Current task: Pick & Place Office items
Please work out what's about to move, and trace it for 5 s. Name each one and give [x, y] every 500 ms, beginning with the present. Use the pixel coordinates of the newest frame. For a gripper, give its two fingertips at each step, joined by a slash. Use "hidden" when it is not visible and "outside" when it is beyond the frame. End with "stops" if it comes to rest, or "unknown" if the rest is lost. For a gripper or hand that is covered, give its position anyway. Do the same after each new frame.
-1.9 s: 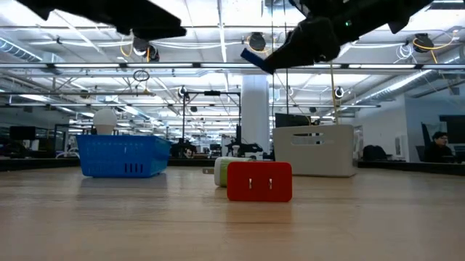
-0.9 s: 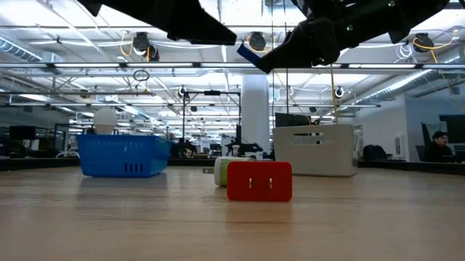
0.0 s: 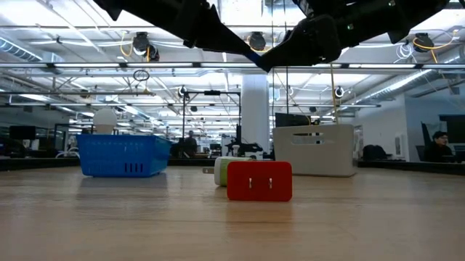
small flat blue stick: [253, 57] [253, 57] [251, 57] [228, 26] hidden [129, 16] [121, 37] [124, 51] [140, 53] [151, 52] hidden
robot's left gripper: [250, 51]/[252, 51] [251, 50]/[251, 50] [246, 49]/[246, 50] outside outside [121, 11]/[114, 5] [115, 37]/[106, 32] [119, 55]/[111, 51] [126, 26]/[122, 17] [161, 78]/[160, 74] [151, 123]/[148, 121]
robot's right gripper: [260, 67]/[259, 66] [260, 67]/[259, 66] [267, 52]/[267, 54] [283, 71]/[281, 72] [315, 56]/[310, 60] [340, 58]/[339, 58] [339, 61]/[339, 61] [340, 64]/[339, 64] stops

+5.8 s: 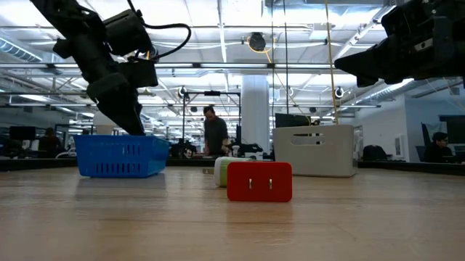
robot's left gripper: [142, 147]/[139, 146] [144, 136]/[137, 135] [138, 64]/[132, 60] [128, 26]/[127, 26] [129, 64]/[128, 64] [128, 78]/[128, 77] [129, 88]/[128, 88] [127, 94]/[127, 93] stops
robot's right gripper: [339, 66]/[339, 66] [339, 66]/[339, 66] [339, 66]/[339, 66] [339, 66]/[339, 66] [339, 70]/[339, 70] [339, 72]/[339, 72] [312, 74]/[312, 74] [284, 96]/[283, 96] [241, 105]/[238, 109] [232, 139]/[232, 146] [225, 172]/[226, 180]

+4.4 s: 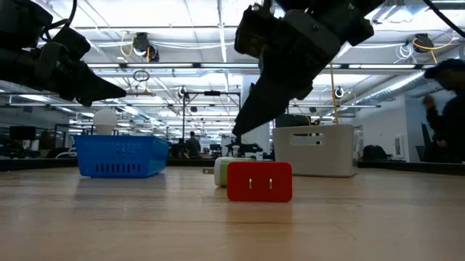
white and green charger: [232, 173] [230, 172] [224, 170] [217, 170] [214, 170] [213, 170] [211, 169] [224, 127] [269, 42] [330, 49] [340, 75]
robot's right gripper: [236, 128]/[235, 137] [227, 166]/[227, 175] [237, 185]/[236, 188] [211, 160]/[214, 167] [210, 161]/[207, 159] [209, 166]/[203, 163] [206, 169]/[200, 167] [207, 150]/[203, 151] [274, 27]/[268, 37] [343, 39]/[336, 48] [350, 70]/[345, 77]

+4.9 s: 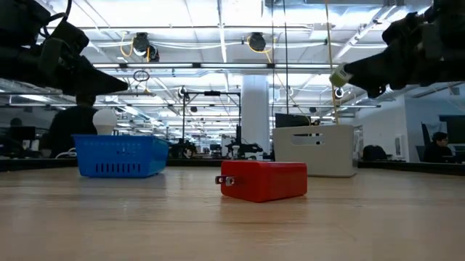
robot's left gripper: [129, 87]/[129, 87] [129, 87]/[129, 87] [129, 88]/[129, 87] [128, 92]/[128, 91] [128, 92]/[128, 91] [128, 92]/[128, 91] [128, 92]/[128, 91] [127, 95]/[127, 94] stops
robot's right gripper: [351, 69]/[346, 76] [350, 75]/[346, 81] [325, 111]/[327, 112] [314, 147]/[317, 147] [311, 146]/[317, 147] [324, 96]/[322, 101] [347, 77]/[347, 77] [362, 63]/[362, 63] [365, 60]/[365, 60] [339, 70]/[337, 71] [328, 63]/[299, 70]

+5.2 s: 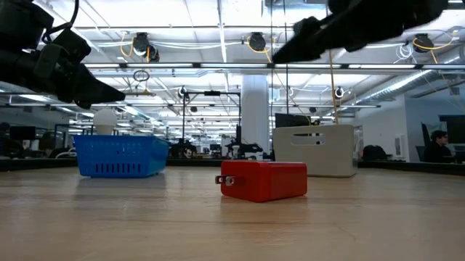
red charger: [264, 181] [264, 181] [264, 181] [256, 179] [254, 94] [283, 15] [314, 30] [325, 63] [328, 70] [329, 73] [320, 86]
robot's left gripper: [126, 98]/[125, 97] [124, 98]/[124, 97] [124, 100]/[123, 100] [123, 102]/[123, 101] [123, 103]/[122, 103] [123, 103]/[122, 102] [123, 103]/[122, 102] [122, 104]/[122, 103] stops
robot's right gripper: [312, 52]/[279, 63] [303, 101]/[245, 112] [299, 178]/[238, 172] [278, 186]/[231, 186] [270, 128]/[239, 139] outside [329, 33]/[322, 44] [335, 58]/[329, 66] [340, 74]/[334, 82] [338, 72]/[333, 81] [328, 85]/[329, 90]

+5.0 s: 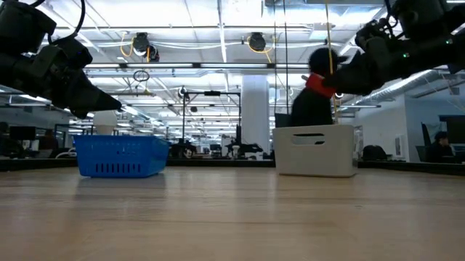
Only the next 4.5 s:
red charger: [320, 86] [317, 98] [319, 122] hidden hidden hidden hidden hidden hidden hidden
robot's left gripper: [122, 107]/[121, 106] [122, 107]/[121, 106] [122, 107]/[121, 106] [121, 107]/[121, 106] [124, 95]/[123, 95] [127, 59]/[126, 59] [111, 38]/[111, 38] [120, 67]/[120, 67] [124, 78]/[123, 78] [124, 76]/[124, 75]
robot's right gripper: [328, 85]/[329, 90] [321, 101]/[323, 105] [321, 120]/[324, 122] [324, 147]/[327, 145] [320, 107]/[321, 112] [337, 66]/[336, 68] [361, 51]/[361, 51] [365, 76]/[365, 76] [366, 68]/[366, 68] [365, 70]/[365, 70]

